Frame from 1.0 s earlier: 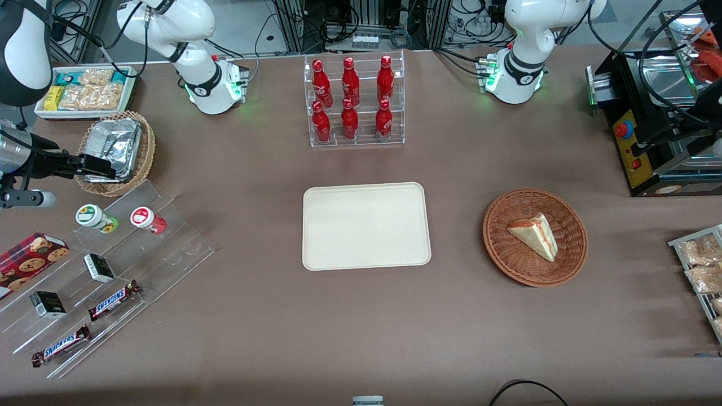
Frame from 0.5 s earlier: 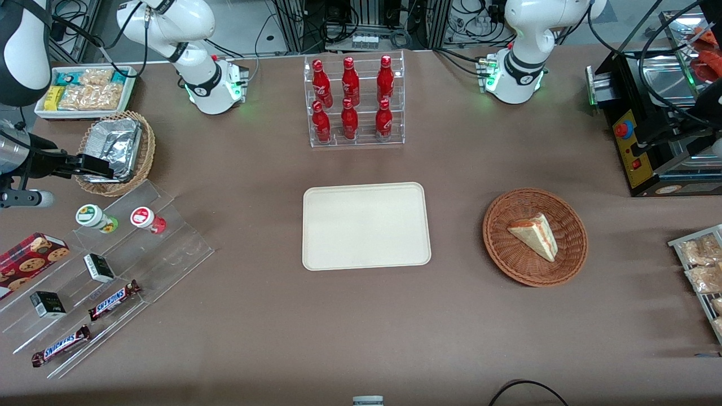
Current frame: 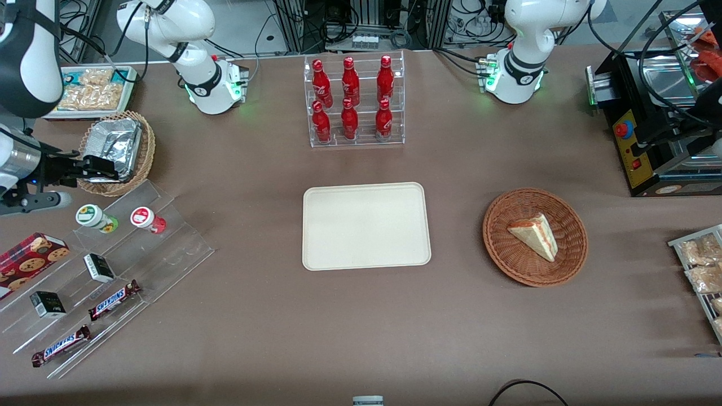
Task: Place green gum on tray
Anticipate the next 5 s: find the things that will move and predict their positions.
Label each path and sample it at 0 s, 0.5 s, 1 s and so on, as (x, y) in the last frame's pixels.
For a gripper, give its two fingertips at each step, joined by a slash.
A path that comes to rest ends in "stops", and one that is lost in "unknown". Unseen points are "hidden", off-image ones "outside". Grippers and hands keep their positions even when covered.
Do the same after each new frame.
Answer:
gripper: (78, 184)/(116, 178) (70, 204)/(105, 187) (62, 214)/(95, 194) (65, 221)/(98, 201) (79, 226)/(108, 208) (87, 224)/(105, 212) (91, 223)/(110, 210) (142, 219)/(162, 208) (225, 213)/(245, 206) (286, 219)/(306, 216) (328, 214)/(347, 213)

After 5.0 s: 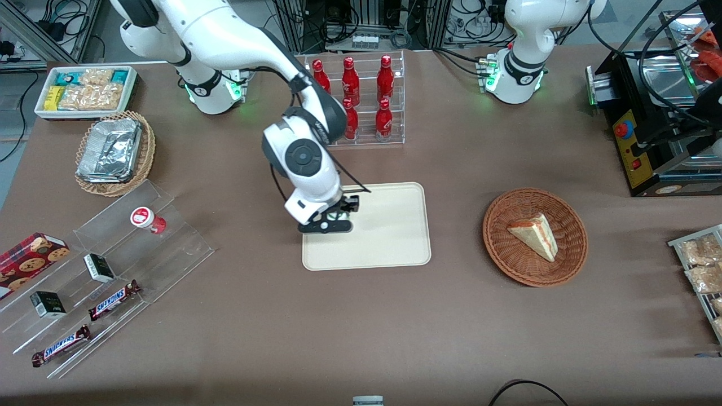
gripper: (329, 214)/(348, 213) (346, 214)/(364, 214) (350, 214)/(367, 214) (345, 216)/(369, 215) (344, 215)/(373, 213) (343, 217)/(372, 215) (341, 215)/(371, 213) (321, 209)/(354, 205) (282, 214)/(316, 207) (232, 229)/(268, 221) (166, 234)/(203, 232)

